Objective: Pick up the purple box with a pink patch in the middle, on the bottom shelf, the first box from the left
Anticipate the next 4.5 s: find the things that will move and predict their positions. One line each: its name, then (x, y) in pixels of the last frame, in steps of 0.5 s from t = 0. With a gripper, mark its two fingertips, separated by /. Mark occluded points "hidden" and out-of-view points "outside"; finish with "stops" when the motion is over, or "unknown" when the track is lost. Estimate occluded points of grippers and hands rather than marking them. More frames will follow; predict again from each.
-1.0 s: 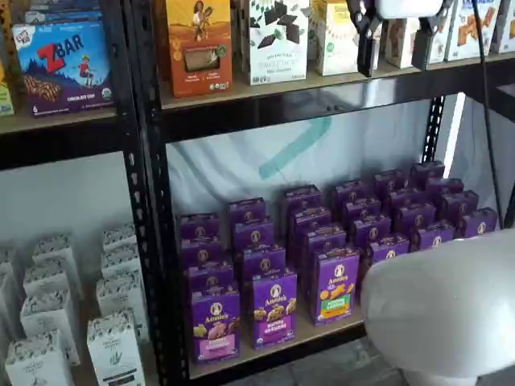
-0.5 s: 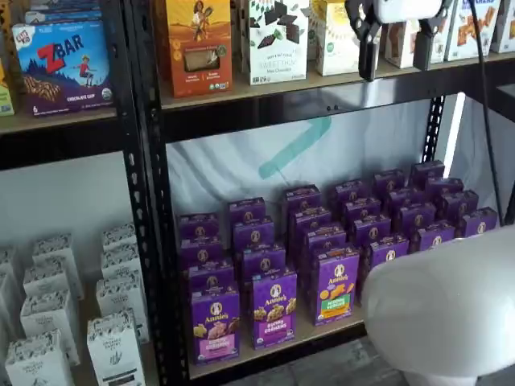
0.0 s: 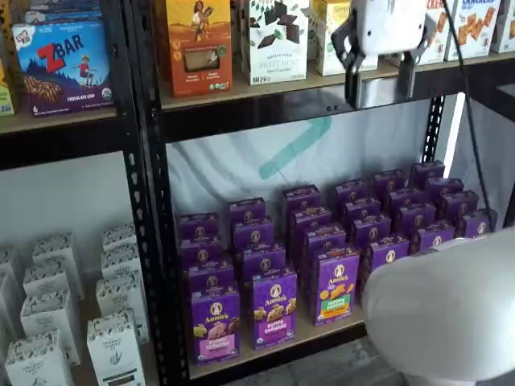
black two-finger gripper with white body: (354, 109)/(407, 98) (337, 167)/(386, 159) (323, 224)/(369, 216) (312, 264)/(355, 257) (304, 292)/(345, 283) (293, 306)/(333, 297) (281, 320)/(320, 311) (268, 325)/(306, 317) (252, 319)/(287, 310) (245, 314)/(278, 306)

